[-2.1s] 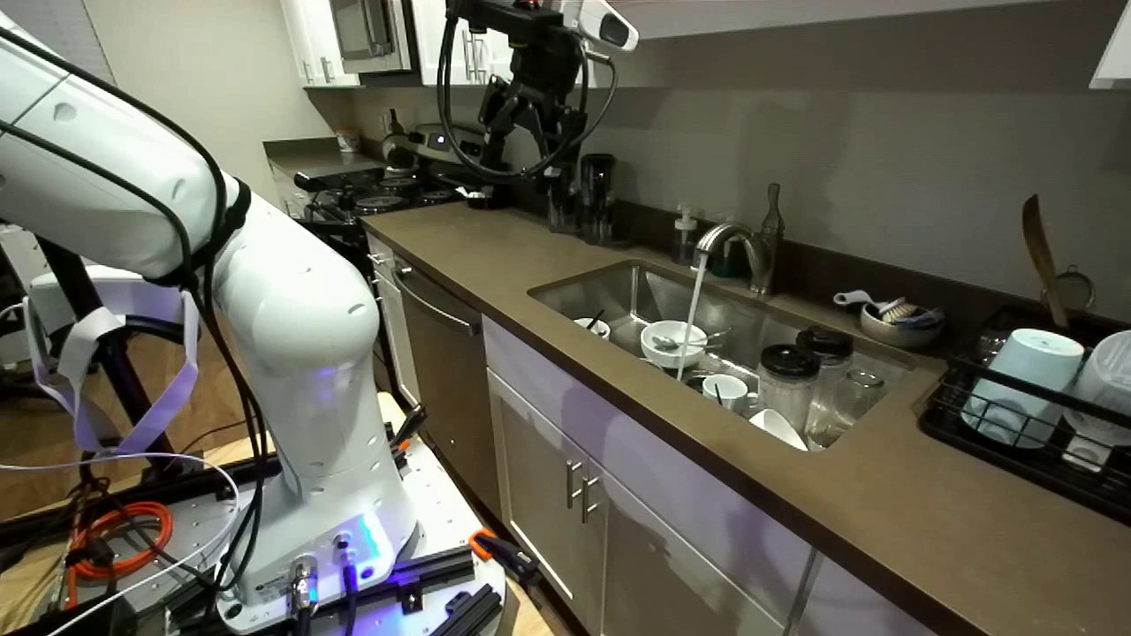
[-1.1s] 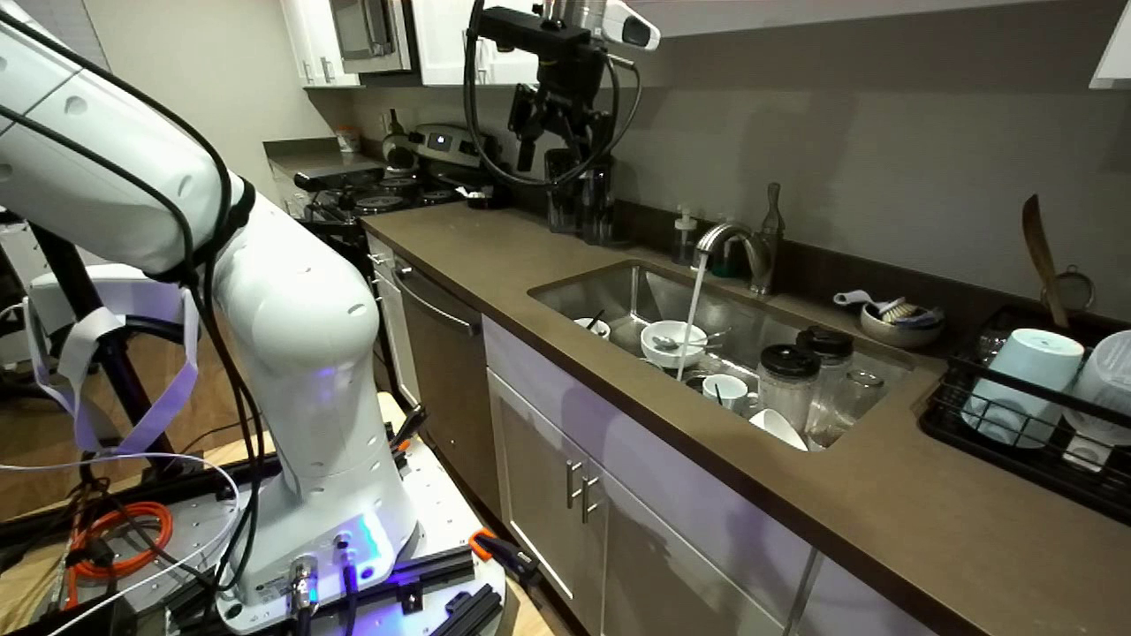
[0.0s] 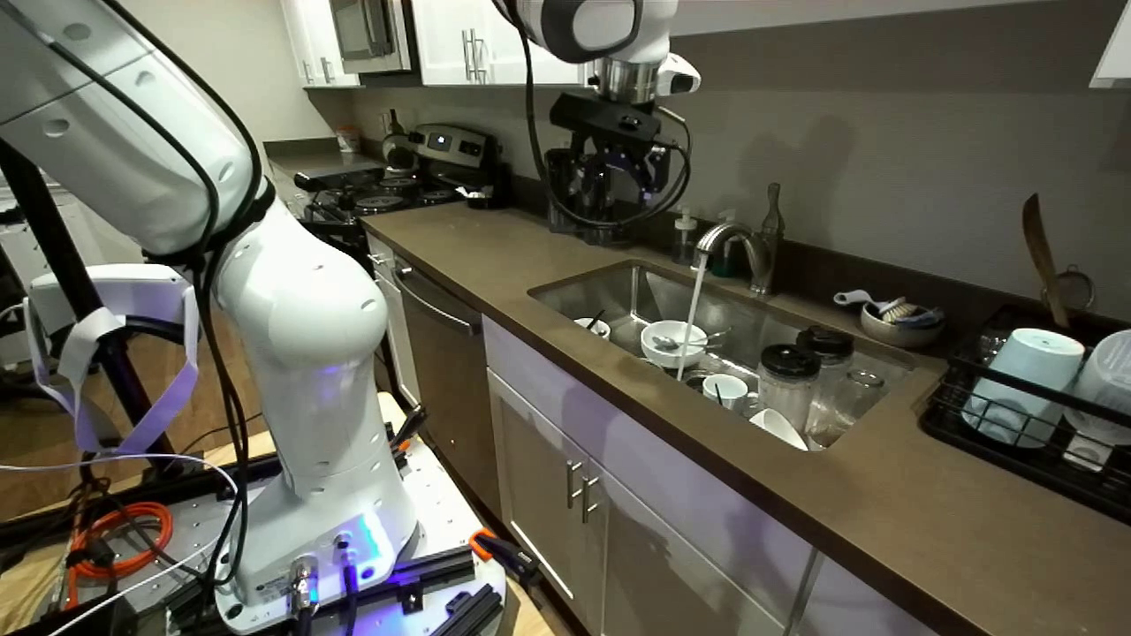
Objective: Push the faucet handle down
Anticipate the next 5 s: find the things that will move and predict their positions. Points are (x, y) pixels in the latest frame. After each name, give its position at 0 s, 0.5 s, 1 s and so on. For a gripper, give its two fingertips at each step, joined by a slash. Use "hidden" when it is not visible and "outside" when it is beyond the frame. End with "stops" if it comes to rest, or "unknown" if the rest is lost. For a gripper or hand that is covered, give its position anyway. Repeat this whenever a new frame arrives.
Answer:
gripper: (638, 210)/(589, 193) (676, 205)/(628, 191) (692, 199)/(649, 182) (704, 185)/(664, 169) (725, 184)/(683, 177) (738, 181)/(694, 186) (724, 162)/(688, 172) (733, 148)/(717, 154) (738, 140)/(738, 140) (764, 144)/(763, 144) (764, 158)/(764, 158)

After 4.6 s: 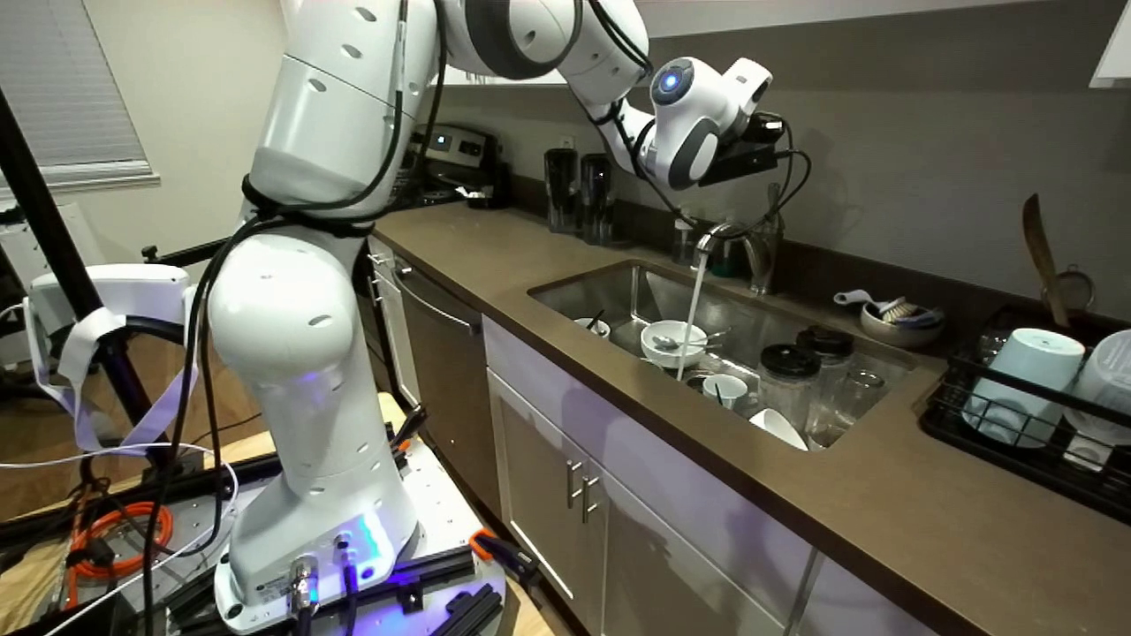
gripper: (766, 148)/(766, 148) (761, 159)/(761, 159) (758, 162)/(757, 162) (769, 159)/(769, 159) (771, 164)/(770, 164) (777, 175)/(777, 175) (789, 183)/(789, 183) stops

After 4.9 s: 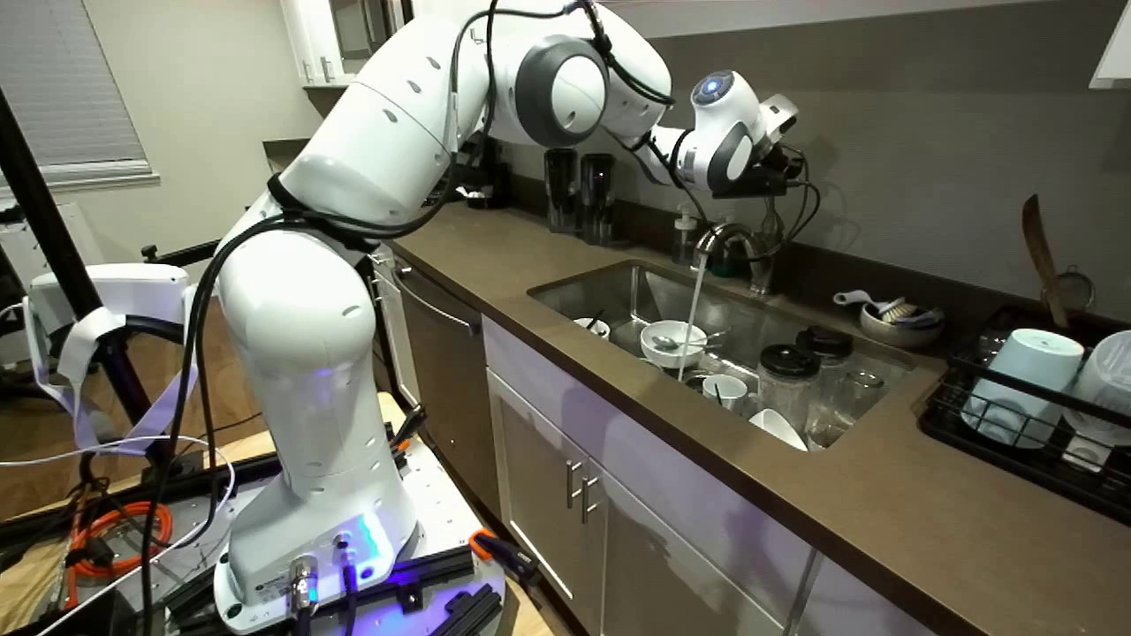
gripper: (783, 188)/(783, 188) (772, 212)/(772, 212) (773, 204)/(772, 204) (768, 181)/(768, 181) (770, 170)/(770, 170) (772, 182)/(772, 182) (773, 184)/(773, 184) (773, 185)/(772, 185) (769, 190)/(769, 190) (766, 194)/(765, 194) (777, 193)/(777, 193)

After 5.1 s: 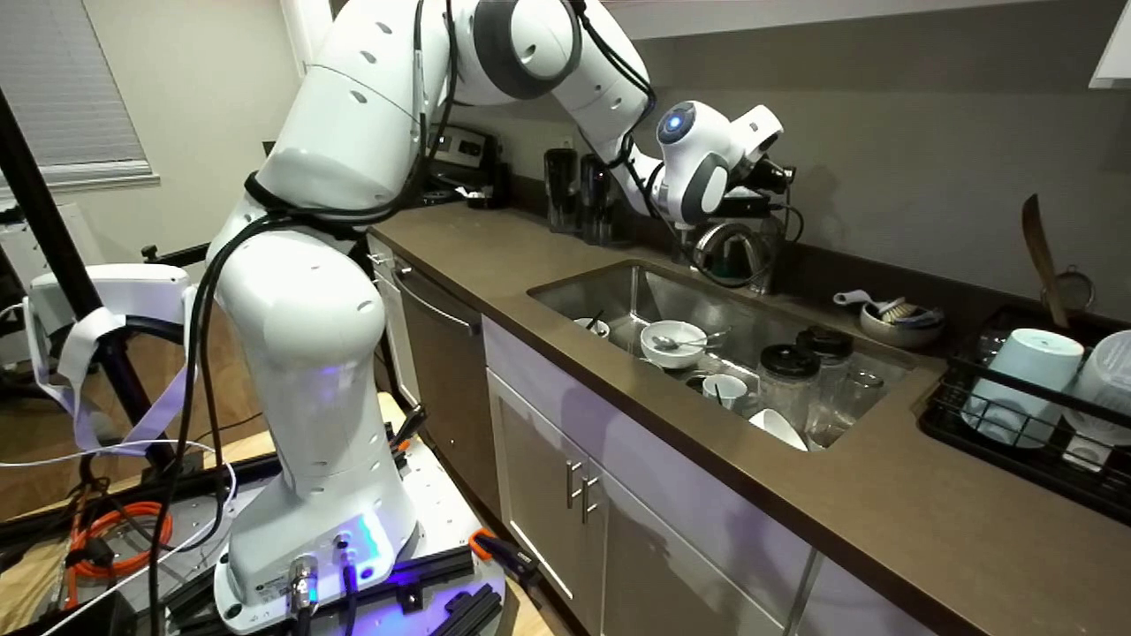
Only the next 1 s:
gripper: (781, 189)/(781, 189) (793, 152)/(792, 152) (757, 172)/(757, 172)

